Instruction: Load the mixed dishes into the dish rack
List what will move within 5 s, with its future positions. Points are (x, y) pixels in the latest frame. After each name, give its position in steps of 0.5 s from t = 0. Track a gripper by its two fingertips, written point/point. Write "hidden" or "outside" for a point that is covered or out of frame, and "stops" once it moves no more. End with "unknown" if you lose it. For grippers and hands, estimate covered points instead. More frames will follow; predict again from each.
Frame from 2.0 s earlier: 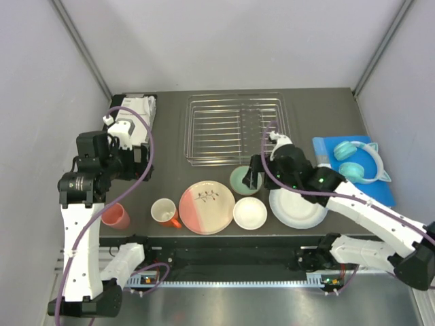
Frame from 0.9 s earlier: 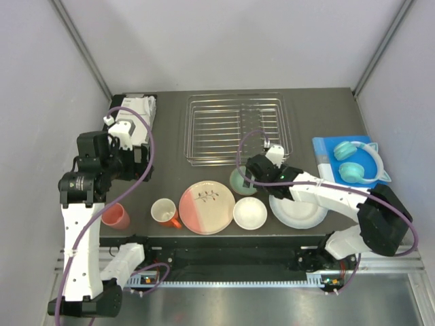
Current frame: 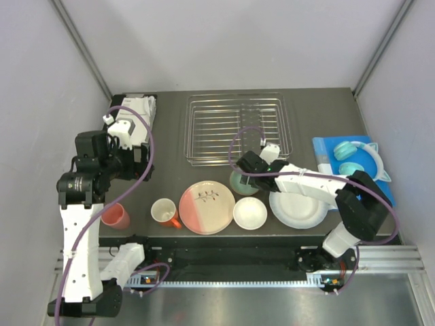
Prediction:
green bowl: (245, 180) (245, 180) (243, 180) (236, 176) (228, 172) hidden (281, 109) (278, 104) (275, 111) (272, 116) (272, 116)
robot's right gripper: (248, 178)/(267, 183) (248, 181)/(263, 185) (251, 182)/(260, 185) (253, 184)/(254, 184) (253, 144)/(255, 144) (289, 103)/(291, 103) (288, 105)/(289, 105) (286, 100)/(287, 100) (282, 108)/(283, 108) (274, 109)/(284, 107) (265, 101)/(279, 97)

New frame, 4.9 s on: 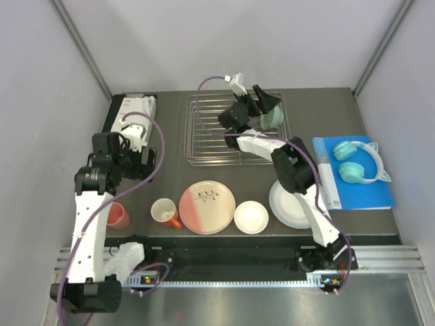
orange bowl with white interior: (251, 217) (251, 217) hidden hidden (251, 217) (251, 217) (251, 217) (250, 218) (245, 219) (250, 173) hidden
robot's left gripper: (130, 165)/(155, 170) (128, 163)/(153, 168) (125, 160)/(151, 165) (120, 161)/(147, 167) (122, 163)/(148, 168) (123, 163)/(150, 168) (123, 162)/(150, 167) (122, 162)/(149, 167) (122, 164)/(149, 169) (125, 166)/(151, 171) (125, 167)/(151, 172)
robot's right gripper: (265, 103)/(279, 99) (256, 138)/(287, 128) (216, 133)/(251, 119) (259, 16)/(302, 15) (249, 178)/(275, 170) (254, 209)/(278, 205) (251, 222)/(273, 219) (252, 225)/(267, 222) (255, 219)/(256, 219) (262, 172)/(263, 172) (297, 137)/(297, 137)

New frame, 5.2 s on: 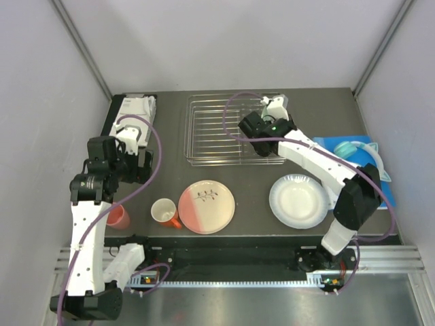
white plate: (298, 201) (298, 201) (298, 201) (298, 201) (298, 201) (298, 201) (298, 201) (298, 200) (293, 197) (291, 192) (294, 190)
robot's left gripper: (126, 167)/(151, 172) (128, 167)/(153, 171) (129, 169)/(154, 173) (128, 169)/(154, 173) (134, 167)/(158, 173) (165, 146)/(184, 157) (165, 148)/(185, 159) (164, 139)/(184, 151) (162, 140)/(183, 151) stops
robot's right gripper: (300, 134)/(301, 134) (289, 137)/(290, 137) (282, 134)/(289, 132) (271, 139)/(289, 135) (262, 151)/(290, 150) (312, 187)/(335, 202) (312, 200)/(332, 218) (304, 203)/(323, 218) (307, 205)/(316, 214) (307, 204)/(311, 210) (311, 199)/(311, 199)

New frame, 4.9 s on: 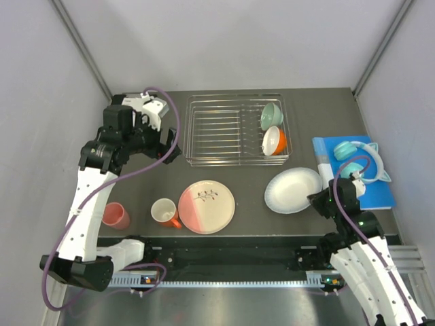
green bowl: (272, 116) (272, 116) (272, 116) hidden hidden (272, 116) (272, 122) (277, 178) (272, 200) (285, 178) (288, 166)
orange bowl with white interior: (274, 141) (274, 141) (274, 141) (274, 141) (274, 141) (274, 141) (273, 147) (255, 202) (246, 221) (265, 201) (272, 192)
white plate: (294, 190) (294, 191) (280, 172) (264, 123) hidden hidden (269, 100) (266, 103) (270, 115) (280, 122) hidden
wire dish rack: (238, 129) (238, 129) (238, 129) (238, 129) (238, 129) (238, 129) (238, 133) (238, 169) (242, 178) (249, 163) (249, 156)
robot's left gripper: (160, 140)/(181, 151) (159, 137)/(180, 148) (159, 140)/(181, 149) (170, 145)/(189, 150) (172, 145)/(190, 147) (179, 145)/(190, 148) (183, 150)/(191, 155) (185, 158)/(186, 159) (189, 152)/(190, 152) (194, 149)/(196, 150) (184, 148)/(196, 151)
robot's right gripper: (310, 198)/(310, 198) (311, 195)/(311, 195) (284, 177)/(284, 177) (276, 112)/(276, 112) (255, 86)/(256, 86) (261, 80)/(261, 80) (270, 78)/(270, 78) (266, 82)/(267, 81) (275, 102)/(275, 102) (285, 111)/(285, 111) (281, 111)/(282, 111)

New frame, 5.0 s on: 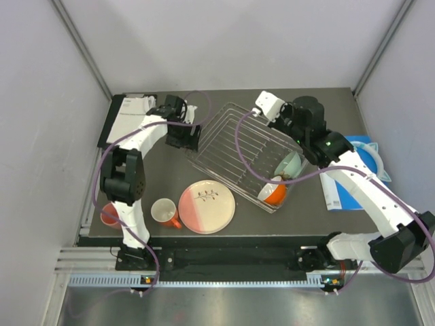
orange bowl with white interior: (273, 191) (273, 191) (272, 190) (270, 187) (267, 183) stops
wire dish rack: (249, 156) (249, 156) (250, 154) (250, 152) (251, 148) stops
robot's left gripper: (180, 147)/(196, 151) (171, 140)/(190, 142) (156, 130)/(174, 125) (156, 128)/(173, 123) (153, 126)/(171, 121) (152, 127)/(170, 122) (152, 126)/(169, 122) (170, 127)/(187, 124) (174, 123)/(191, 121) (182, 121)/(200, 122) (183, 130)/(201, 133)
robot's right gripper: (281, 111)/(281, 110) (275, 117)/(275, 117) (271, 123)/(272, 123) (270, 122)/(271, 122) (271, 124)/(272, 122) (275, 133)/(284, 118) (275, 143)/(293, 124) (280, 137)/(308, 128) (312, 149)/(335, 162) (315, 161)/(336, 175) (314, 166)/(336, 178)

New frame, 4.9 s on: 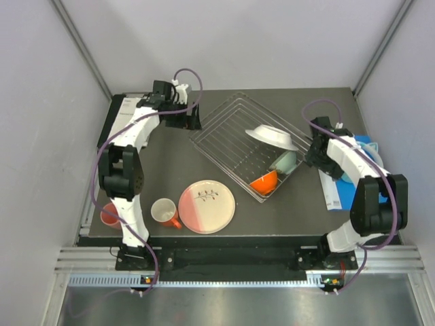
green bowl: (284, 162) (281, 158) (275, 152) (274, 148) (278, 148) (279, 148) (279, 148) (279, 148) (277, 143) (274, 135) (273, 132)
orange bowl with white interior: (264, 183) (264, 179) (263, 175) (267, 172) (272, 172) (272, 172) (272, 172) (272, 172) hidden (274, 155) (274, 155)
white plate: (273, 138) (269, 135) (258, 130) (255, 129) (259, 129) (260, 129) (260, 129) (260, 129) (257, 125) (254, 120) (253, 117)
wire dish rack: (251, 146) (249, 144) (238, 144) (235, 145) (240, 145) (240, 145) (240, 145) (240, 145) (241, 142) (238, 137) (237, 134)
robot's left gripper: (184, 127)/(202, 129) (182, 140)/(199, 143) (181, 151)/(198, 156) (180, 158)/(198, 162) (184, 156)/(202, 159) (167, 124)/(187, 130) (168, 141)/(186, 150) (171, 147)/(188, 156) (176, 155)/(189, 167) (179, 158)/(191, 169) (179, 176)/(187, 187)
robot's right gripper: (313, 167)/(334, 179) (314, 157)/(334, 168) (304, 146)/(324, 157) (291, 120)/(310, 131) (290, 96)/(308, 108) (287, 110)/(311, 118) (254, 193)/(276, 193) (253, 196)/(276, 196) (254, 185)/(278, 186) (250, 174)/(273, 174) (232, 200)/(253, 195)

